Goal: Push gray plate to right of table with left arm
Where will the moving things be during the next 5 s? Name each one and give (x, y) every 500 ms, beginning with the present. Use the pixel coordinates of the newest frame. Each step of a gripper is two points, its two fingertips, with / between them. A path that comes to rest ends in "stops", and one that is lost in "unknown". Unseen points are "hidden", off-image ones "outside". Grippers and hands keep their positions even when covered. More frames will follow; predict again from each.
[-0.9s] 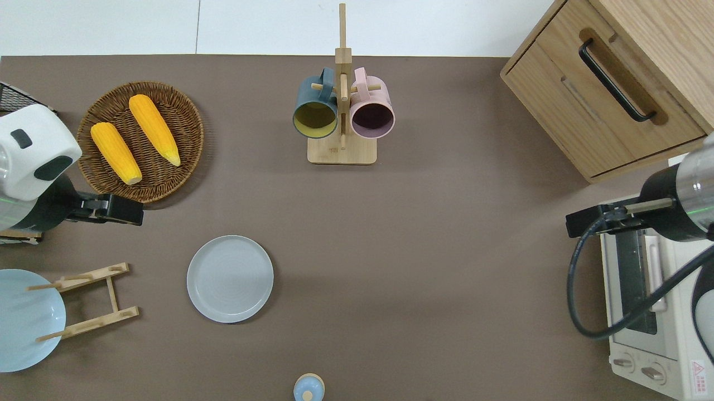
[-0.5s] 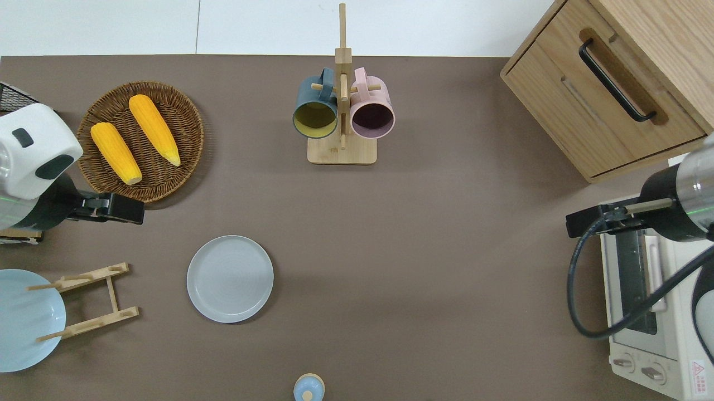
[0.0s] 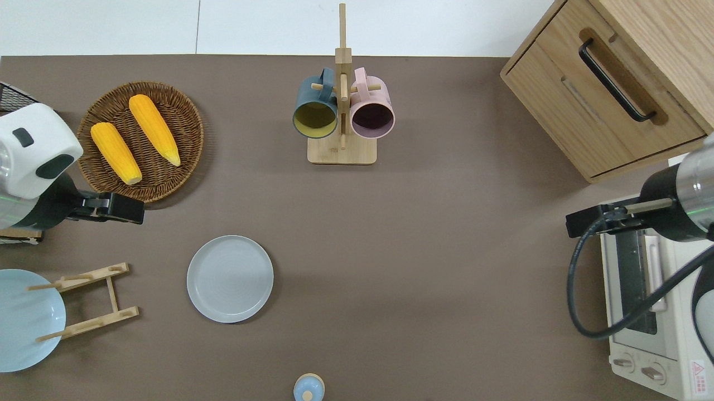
gray plate: (230, 278) (230, 278) (230, 278) (230, 278) (230, 278) (230, 278) (230, 279) (229, 279) (229, 280) (261, 275) (318, 271)
robot's left gripper: (140, 217)/(80, 215) (140, 222)/(82, 220) (156, 243)/(102, 241) (176, 264)/(128, 263) (188, 276)/(145, 277) (198, 284)/(158, 285) (204, 283)/(166, 285) (191, 282)/(183, 283) (192, 281)/(190, 282) (226, 278)/(225, 278) (278, 277)/(277, 277)

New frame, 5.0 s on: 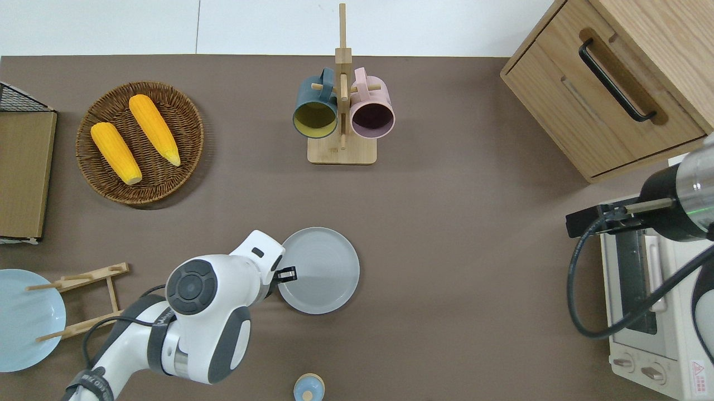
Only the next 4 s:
gray plate: (318, 271) (371, 267) (411, 266) (444, 268) (455, 271) stops
robot's left gripper: (278, 277)/(277, 277) (335, 277)/(334, 277) (375, 279)/(374, 280) (408, 280)/(407, 281) (418, 285)/(415, 286) (421, 267)/(384, 280) (364, 250)/(321, 260) (270, 241)/(223, 245) (210, 222)/(155, 222)

